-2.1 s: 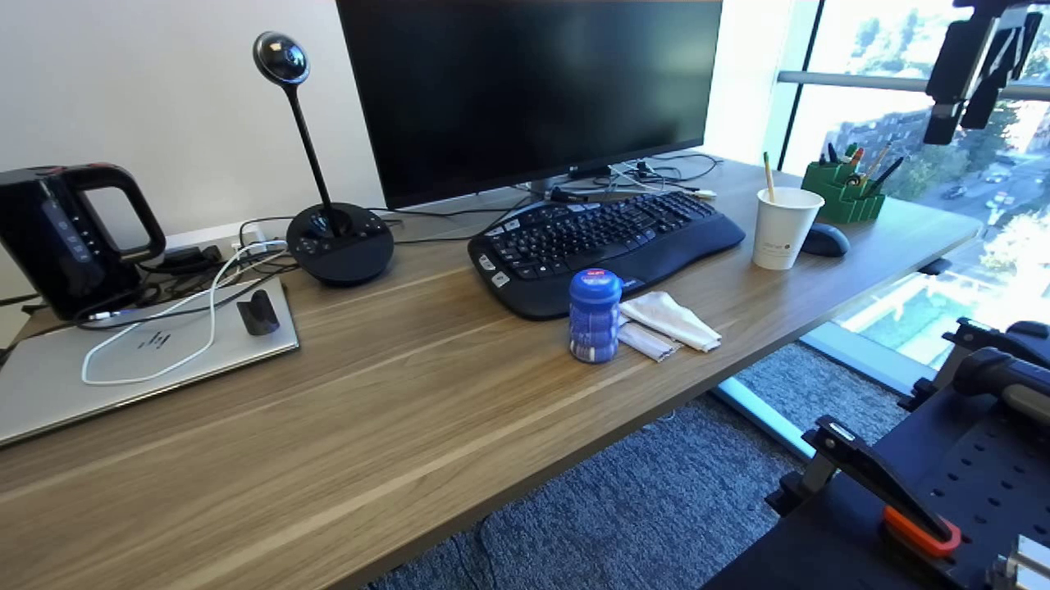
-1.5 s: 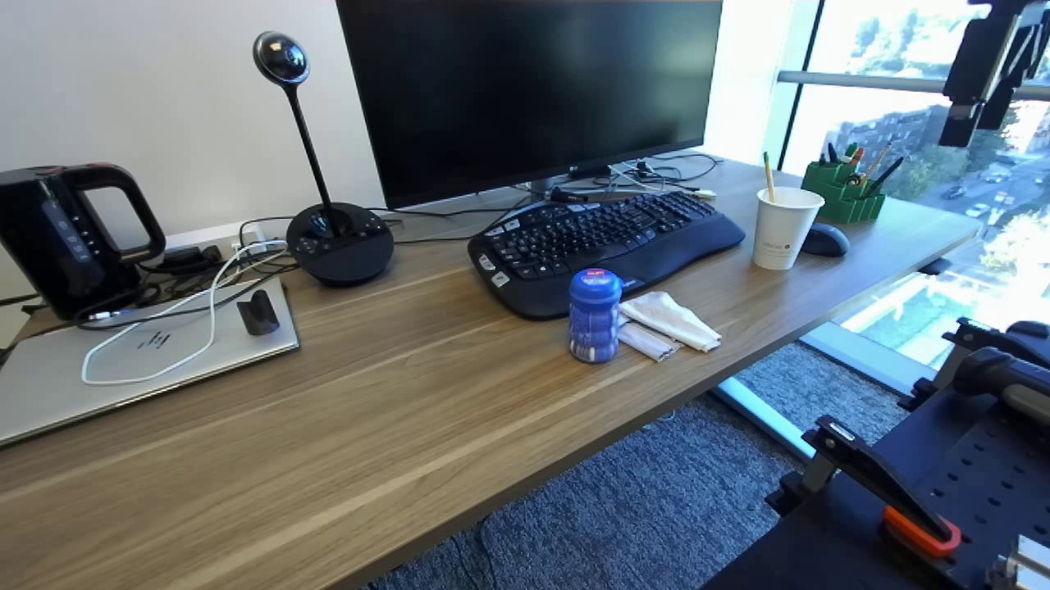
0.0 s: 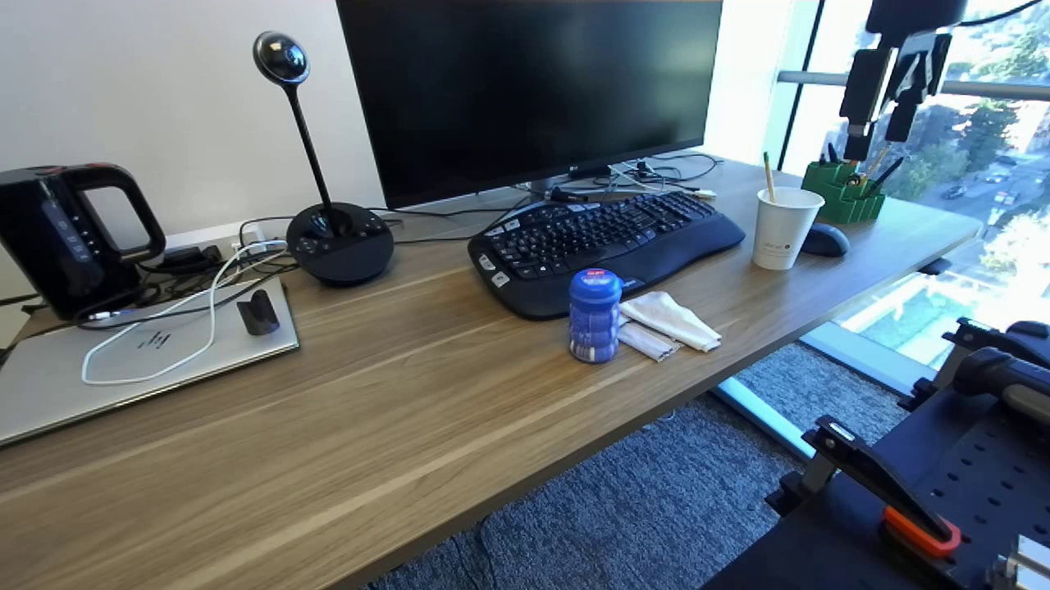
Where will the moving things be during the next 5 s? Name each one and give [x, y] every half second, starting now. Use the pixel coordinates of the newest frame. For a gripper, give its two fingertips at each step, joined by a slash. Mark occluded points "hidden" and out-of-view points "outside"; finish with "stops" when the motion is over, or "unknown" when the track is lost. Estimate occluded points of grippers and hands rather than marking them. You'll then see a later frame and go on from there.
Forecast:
gripper: [894, 141]/[856, 159] [888, 141]/[849, 159] [889, 147]/[851, 165] [870, 169]/[838, 190] [846, 181]/[818, 206] [843, 181]/[816, 206] [845, 187]/[817, 215] [826, 197]/[790, 228] [805, 218]/[766, 243] stops

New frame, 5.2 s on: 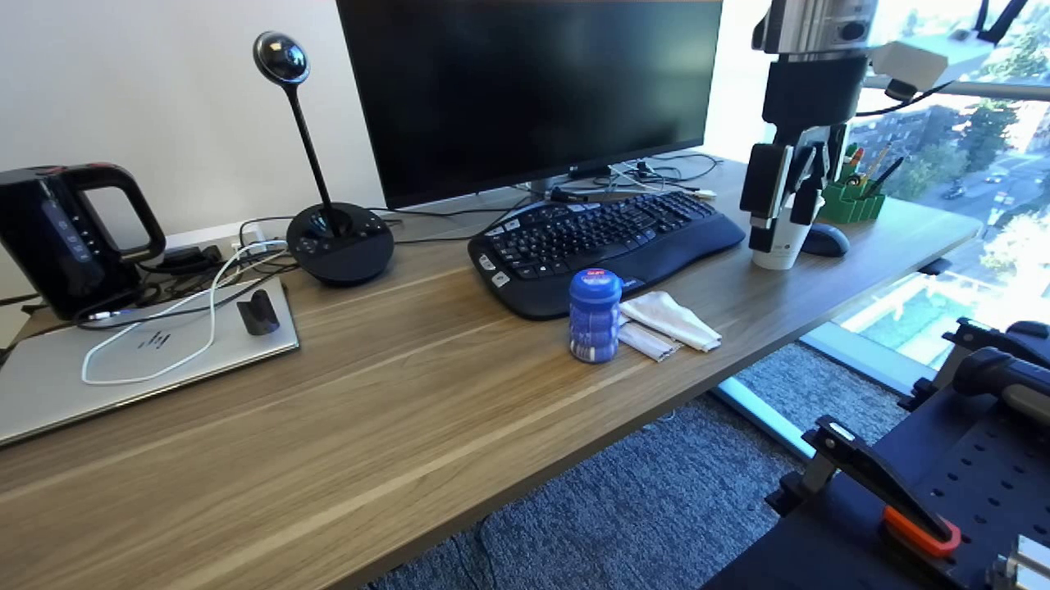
gripper: [797, 223]/[760, 248] [776, 230]/[738, 258] [744, 230]/[704, 258] [734, 238]/[694, 265] [735, 244]/[694, 271] [735, 242]/[694, 269] [731, 256]/[691, 285] [722, 274]/[685, 307] [724, 272]/[687, 304] [722, 283]/[687, 317] [721, 286]/[685, 321]

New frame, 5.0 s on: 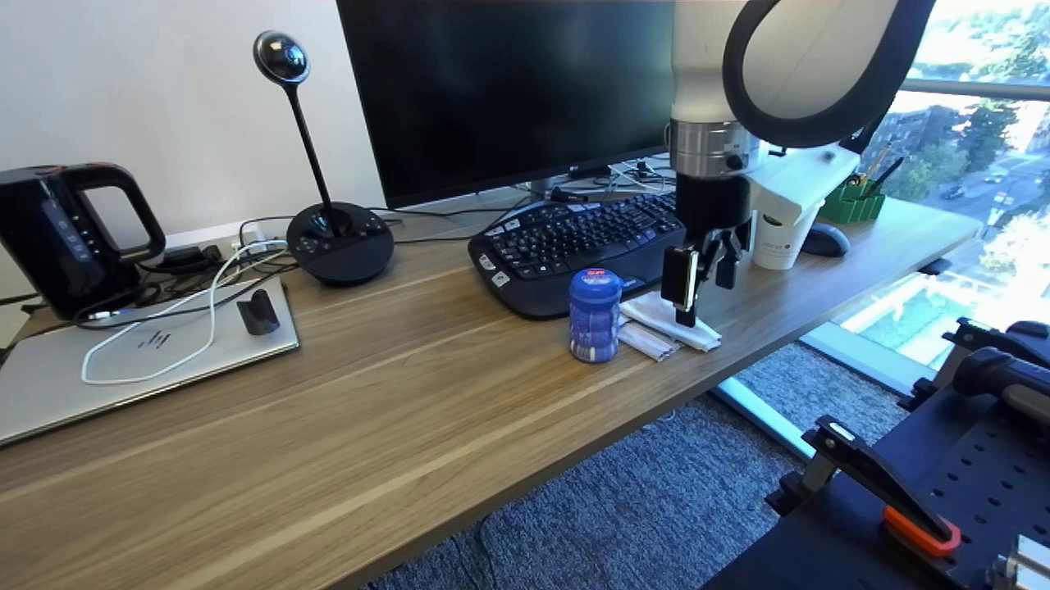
gripper: [721, 286]/[685, 321] [723, 286]/[685, 319] [721, 299]/[692, 325] [713, 315]/[706, 322] [712, 316]/[705, 322] [717, 305]/[689, 331] [711, 292]/[674, 327] [706, 297]/[668, 333] [713, 305]/[676, 341] [704, 316]/[679, 341] [689, 325]/[686, 328]

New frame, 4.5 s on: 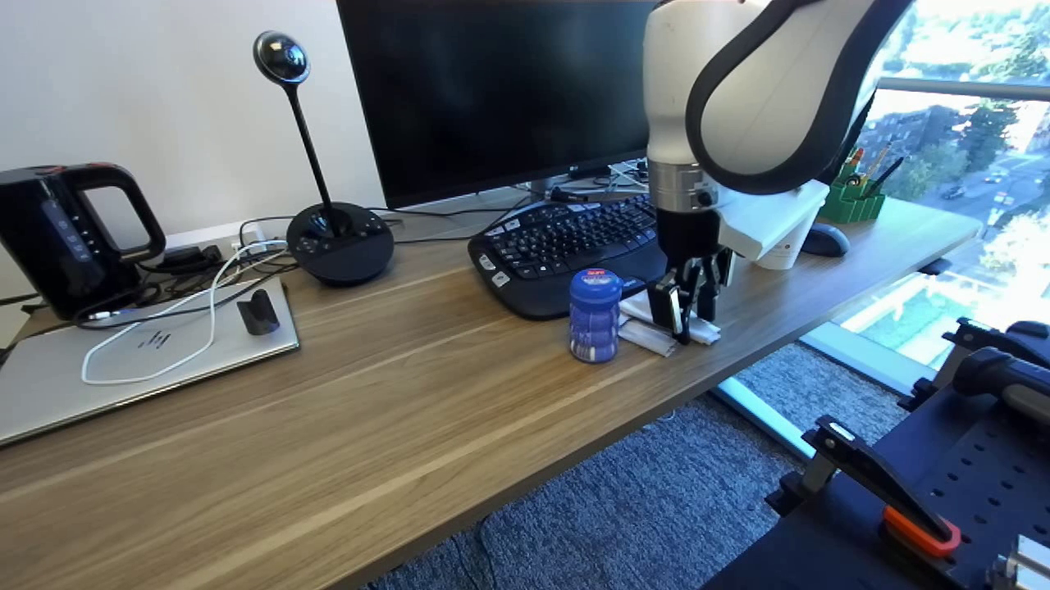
white folded napkin: [663, 323] [665, 319] [667, 315] [682, 306] [701, 294] [708, 290] [701, 295] [698, 300] [696, 304] [704, 291] [713, 275]
gripper: [703, 317]/[679, 340] [689, 325]/[686, 328] [691, 324]/[689, 326] [711, 314]/[709, 316] [730, 302]/[728, 305] [739, 297]/[736, 299] [729, 296]/[725, 298] [730, 305]/[727, 307] [728, 306]/[725, 309] [732, 292]/[728, 294] [743, 277]/[740, 279]

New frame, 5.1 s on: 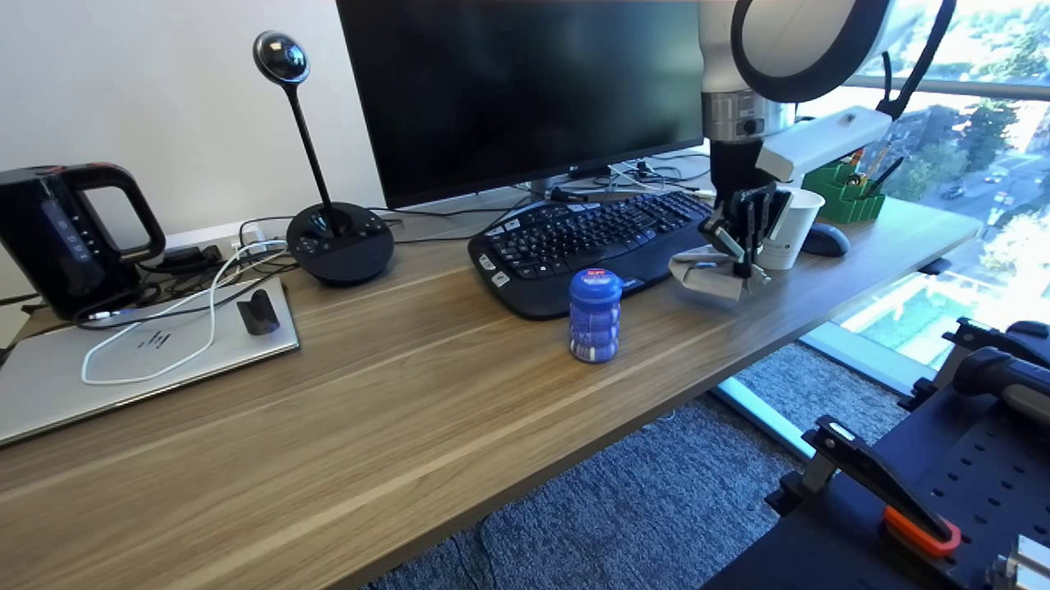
white folded napkin: [715, 270] [720, 238] [725, 206] [731, 175] [751, 168] [770, 161] [783, 164] [795, 167] [793, 177] [801, 184] [803, 190]
gripper: [745, 272]/[742, 274] [741, 246]/[738, 247] [745, 199]/[742, 201] [765, 178]/[761, 180] [781, 170]/[777, 171] [801, 163]/[796, 164] [818, 164]/[814, 165] [828, 167]/[823, 168] [822, 167]/[813, 169] [837, 159]/[791, 169] [842, 153]/[776, 167]

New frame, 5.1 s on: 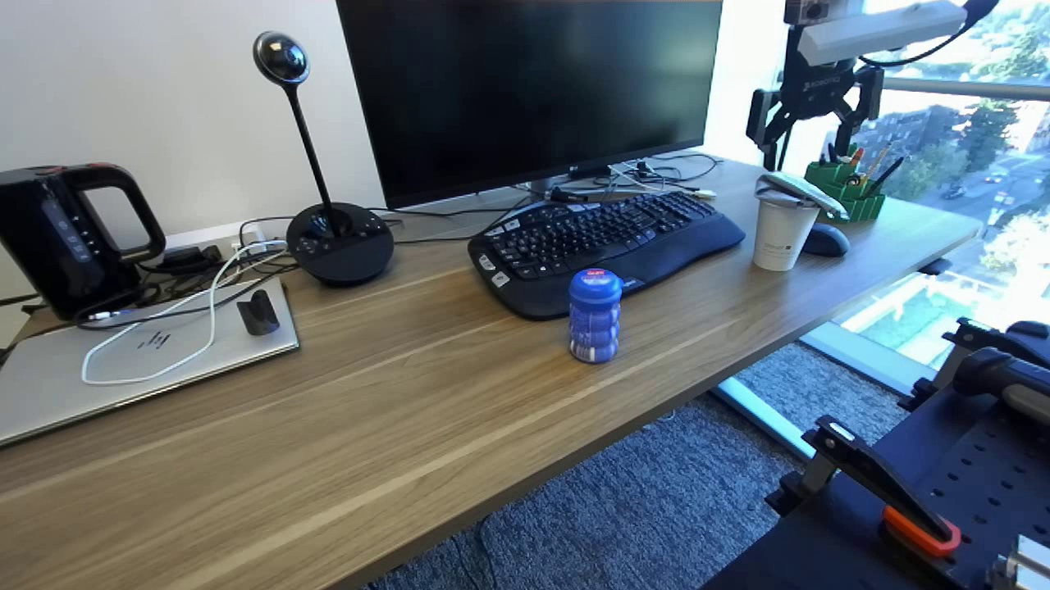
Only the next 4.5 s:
gripper: [836, 154]/[771, 168] [830, 156]/[765, 169] [830, 158]/[766, 169] [841, 162]/[776, 174] [830, 168]/[768, 179] [803, 177]/[744, 185] [790, 182]/[735, 185] [792, 180]/[738, 185] [804, 200]/[750, 205] [814, 214]/[759, 220]

